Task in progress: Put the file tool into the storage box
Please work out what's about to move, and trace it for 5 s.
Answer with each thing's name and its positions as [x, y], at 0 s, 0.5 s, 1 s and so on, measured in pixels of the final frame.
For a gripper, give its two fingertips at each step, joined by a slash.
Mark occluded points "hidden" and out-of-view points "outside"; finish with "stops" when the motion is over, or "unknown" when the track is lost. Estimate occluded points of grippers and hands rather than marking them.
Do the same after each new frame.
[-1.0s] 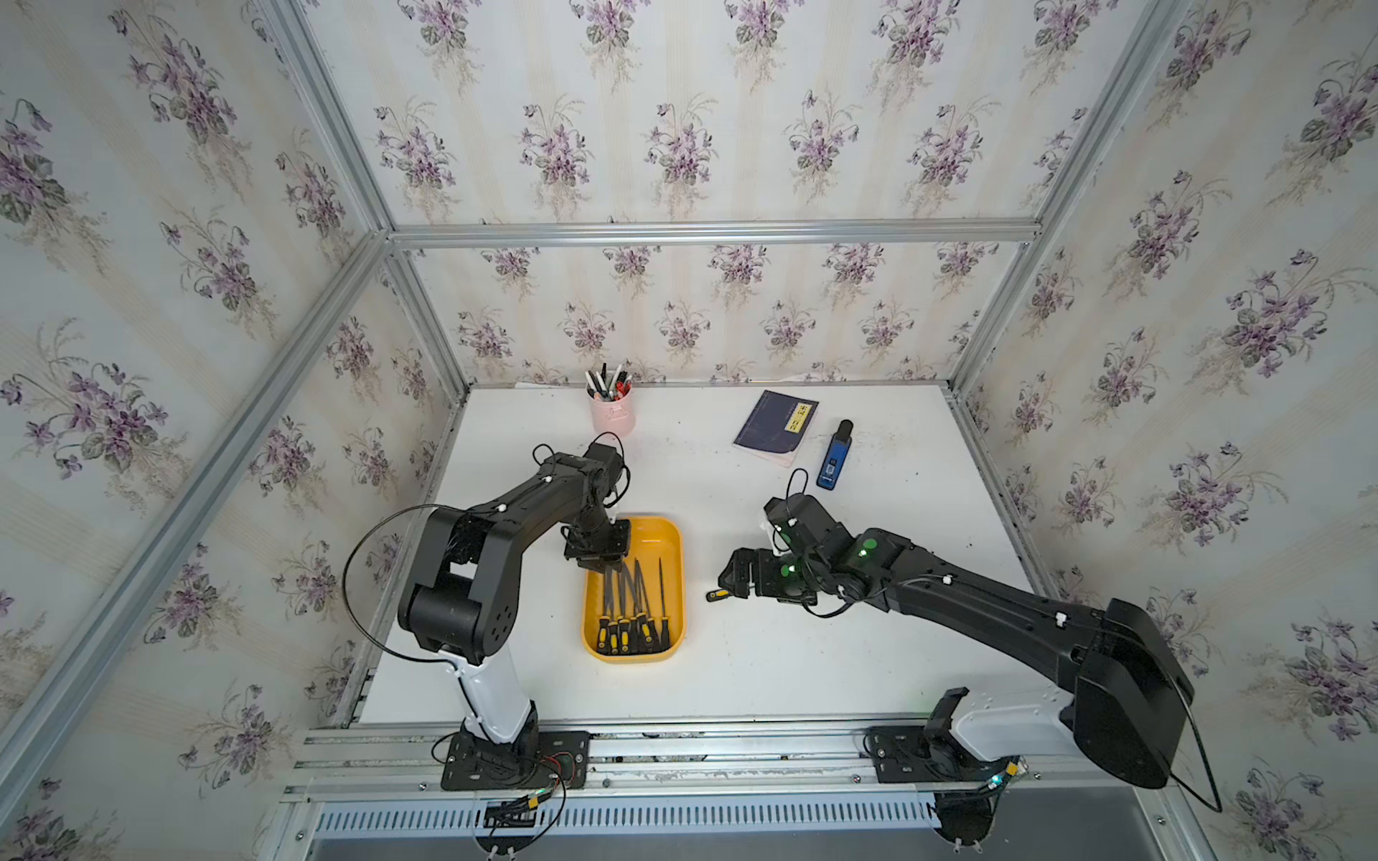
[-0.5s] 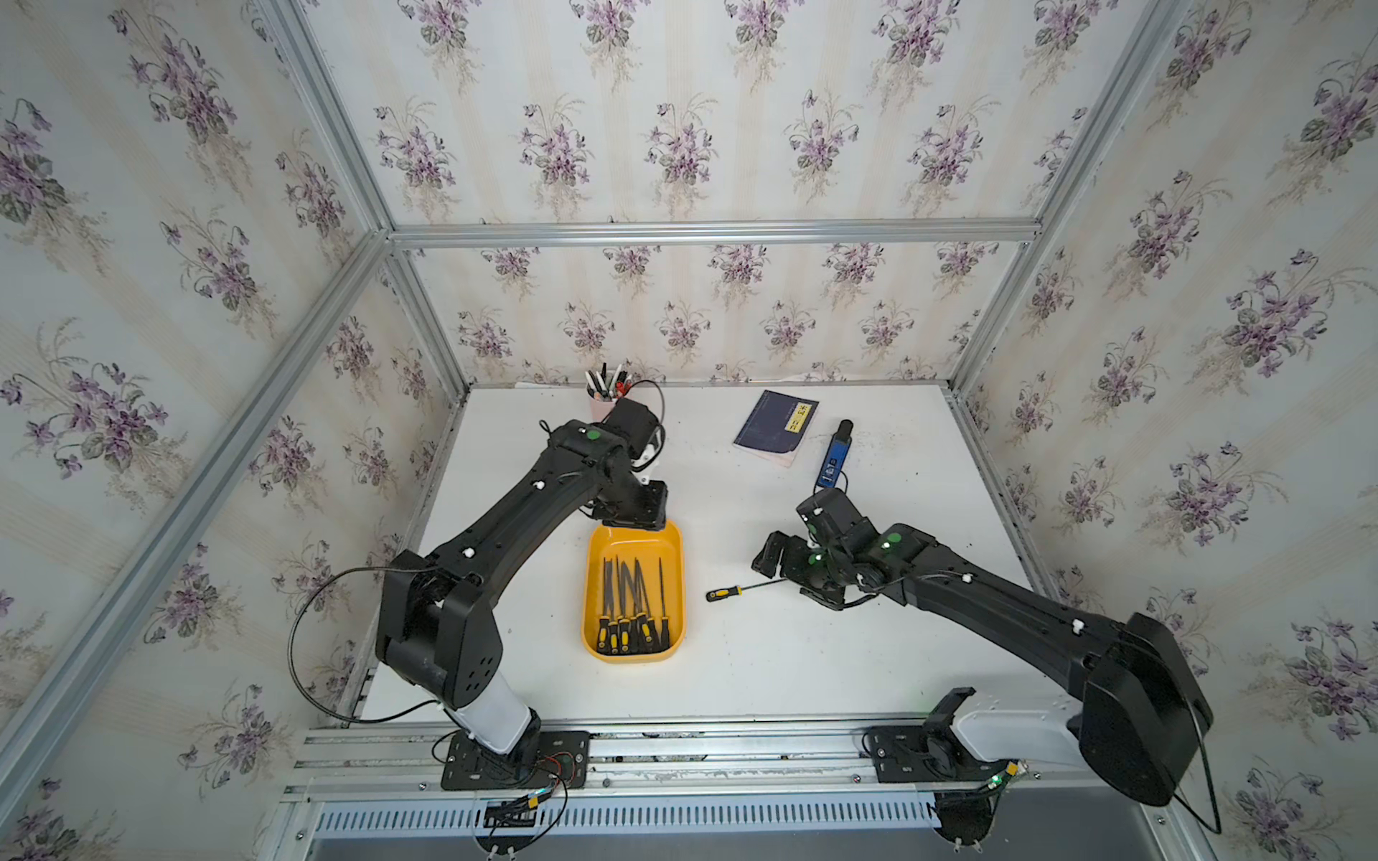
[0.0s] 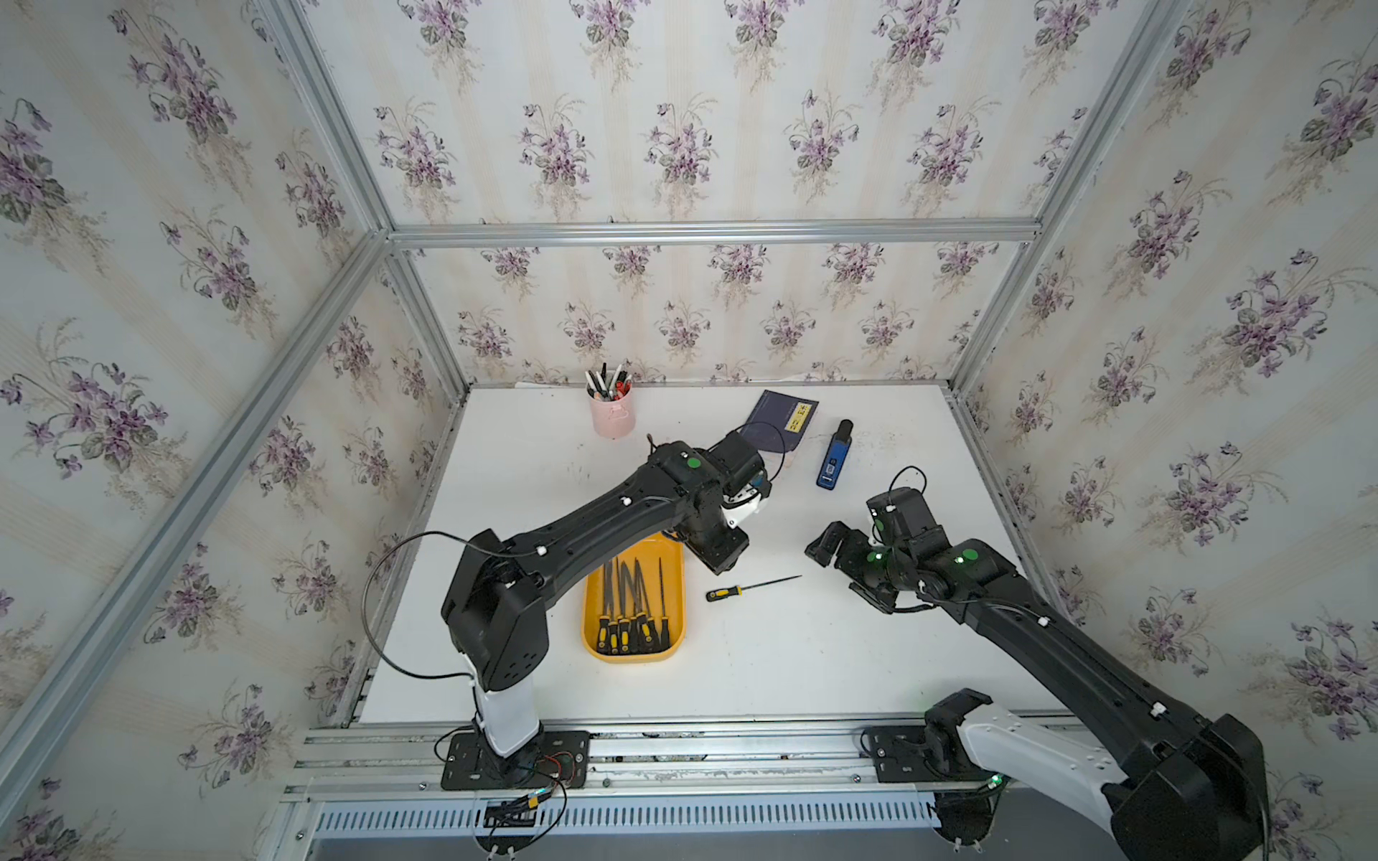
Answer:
file tool with yellow-black handle: [751, 585] [751, 585] [756, 581] [764, 573] [772, 565] [775, 562] [776, 562] [775, 560] [766, 549] [699, 546] [657, 571]
robot's left gripper: [710, 547]/[729, 565] [720, 576]/[735, 594] [716, 587]/[728, 603] [718, 593]/[722, 598] [747, 584]/[752, 588] [756, 587]/[761, 591] [757, 587]/[763, 591] [757, 587]/[763, 591] [738, 553]/[757, 561] [611, 491]/[637, 488] [583, 513]/[610, 508]
robot's right gripper: [806, 551]/[849, 585] [813, 564]/[858, 595] [814, 567]/[858, 598] [815, 567]/[860, 599] [817, 542]/[855, 574] [807, 526]/[831, 551] [799, 523]/[814, 538] [801, 520]/[802, 521] [794, 511]/[795, 512] [676, 478]/[678, 478] [641, 522]/[643, 522]

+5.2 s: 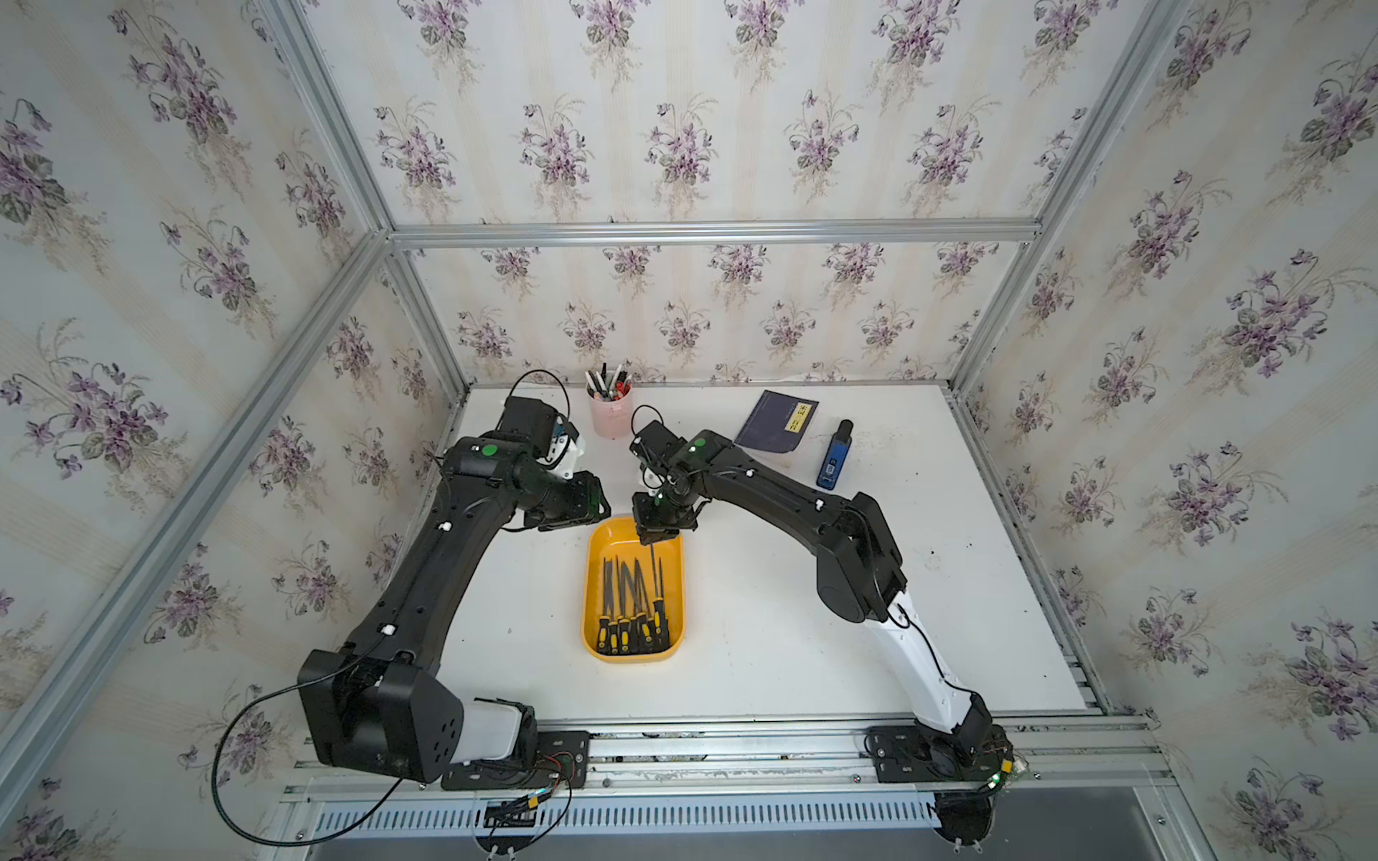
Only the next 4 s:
robot's left gripper: [582, 517]/[609, 512] [581, 522]/[608, 517] [578, 525]/[606, 520] [579, 524]/[606, 519] [579, 524]/[606, 520] [581, 522]/[608, 517] [557, 459]/[609, 446] [440, 538]/[500, 516] [487, 530]/[539, 517]
robot's right gripper: [642, 540]/[644, 540] [643, 552]/[645, 552] [647, 562]/[649, 562] [644, 562]/[647, 562] [639, 560]/[649, 560] [636, 530]/[651, 530] [723, 438]/[776, 443] [912, 508]/[971, 530] [915, 510]/[969, 533]

